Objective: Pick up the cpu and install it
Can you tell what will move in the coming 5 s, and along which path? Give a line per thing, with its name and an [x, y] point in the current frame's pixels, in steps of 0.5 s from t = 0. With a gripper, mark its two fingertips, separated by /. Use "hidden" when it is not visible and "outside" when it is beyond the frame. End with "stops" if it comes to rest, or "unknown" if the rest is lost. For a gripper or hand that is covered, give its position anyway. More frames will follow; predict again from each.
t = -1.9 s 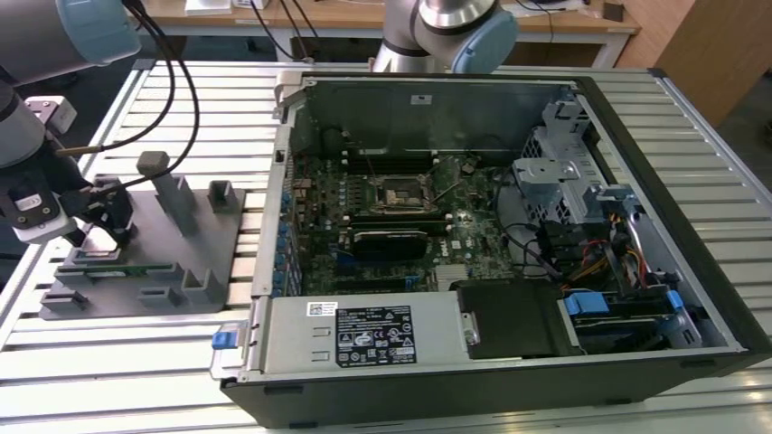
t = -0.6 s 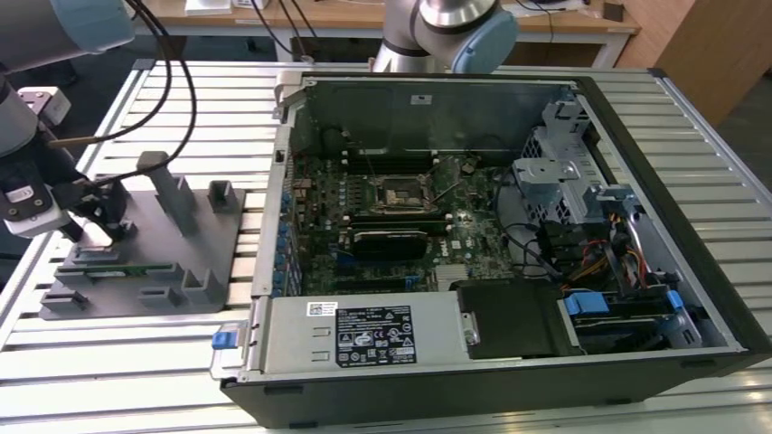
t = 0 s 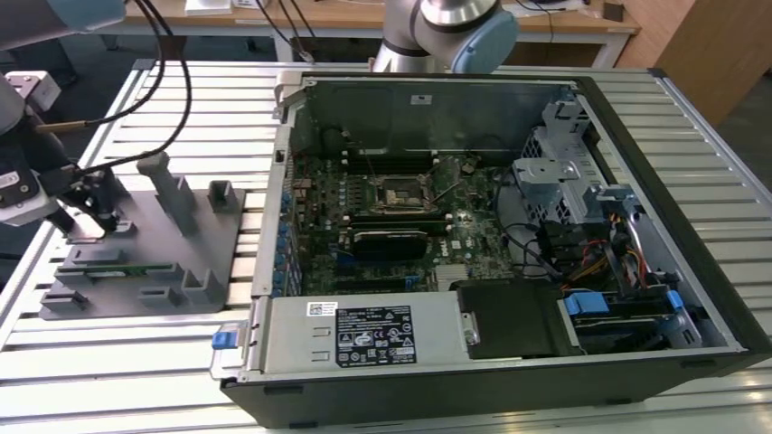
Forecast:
silver square CPU: [86, 228] [76, 218] [66, 207] [56, 195] [42, 182] [33, 172] [25, 164] [21, 158] [17, 152] [14, 146] [14, 141]
gripper: [115, 237]/[80, 239] [107, 228]/[71, 229] [98, 217]/[61, 219] [88, 206]/[50, 207] [78, 193]/[38, 195] [67, 180]/[25, 181] [63, 176]/[21, 177] [65, 176]/[23, 177] [67, 174]/[24, 175] [59, 164]/[15, 165] [52, 154]/[6, 155]

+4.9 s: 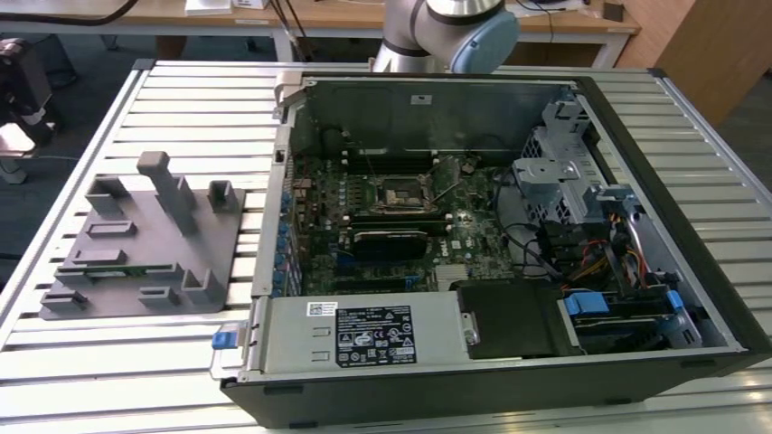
silver square CPU: [11, 141] [29, 140] [47, 139] [69, 139] [94, 139] [117, 139] [140, 138] [163, 137] [186, 137] [209, 137] [232, 137]
gripper: [52, 155]/[7, 157] [60, 153]/[15, 154] [82, 153]/[38, 154] [105, 152]/[61, 154] [127, 152]/[83, 153] [149, 151]/[106, 153] [171, 151]/[128, 152] [194, 151]/[151, 152] [215, 150]/[173, 151] [237, 150]/[195, 151] [258, 149]/[217, 151]

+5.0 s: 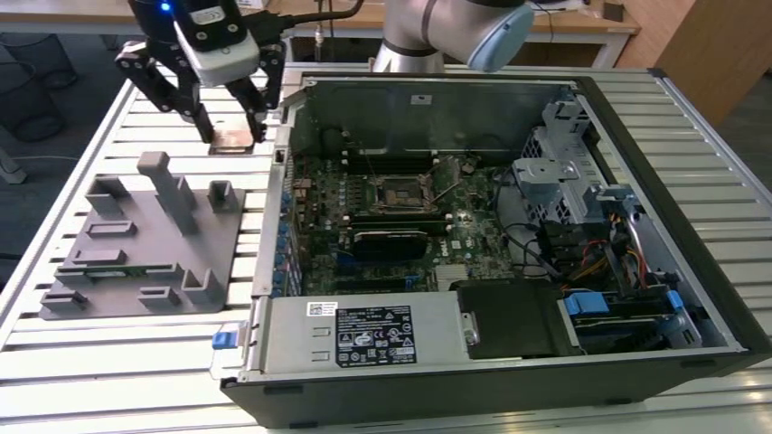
silver square CPU: [232, 137] [254, 137] [277, 136] [298, 136] [318, 136] [336, 135] [353, 134] [369, 133] [385, 133] [400, 132] [414, 131]
gripper: [258, 149]/[217, 151] [280, 149]/[238, 150] [301, 148]/[260, 150] [322, 148]/[281, 149] [342, 148]/[302, 149] [358, 147]/[318, 149] [377, 147]/[337, 148] [394, 147]/[355, 148] [407, 144]/[368, 146] [424, 139]/[386, 140] [434, 139]/[396, 141]

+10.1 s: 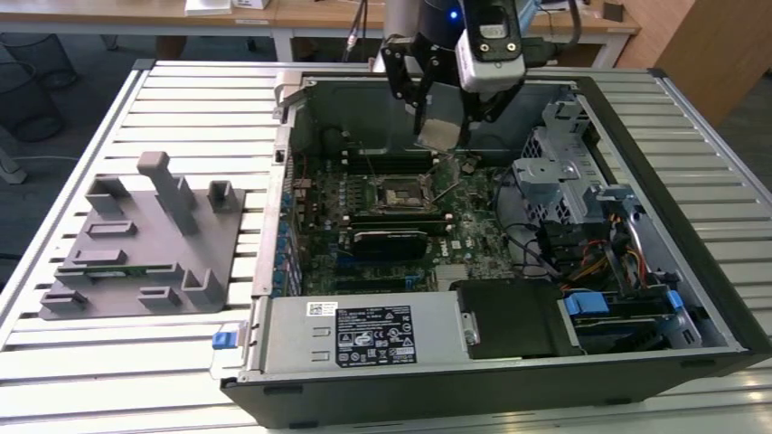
gripper: [457, 151]/[421, 141] [457, 153]/[422, 141] [457, 155]/[422, 142] [456, 156]/[423, 142] [456, 158]/[423, 143] [455, 160]/[424, 144] [454, 162]/[425, 144] [453, 165]/[426, 145] [452, 167]/[427, 146] stops

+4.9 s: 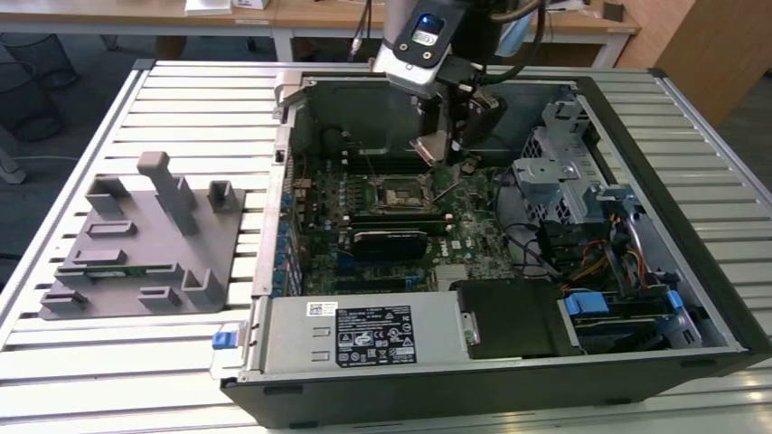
silver square CPU: [433, 147] [431, 148] [428, 149] [426, 150] [424, 151] [421, 151] [417, 151] [411, 148] [410, 148] stops
gripper: [449, 169]/[429, 147] [447, 171]/[430, 147] [443, 171]/[427, 147] [438, 170]/[423, 146] [436, 172]/[423, 148] [434, 175]/[424, 150] [429, 175]/[420, 151] [424, 170]/[415, 147] [421, 168]/[413, 146] [420, 169]/[412, 147] [417, 173]/[410, 151]

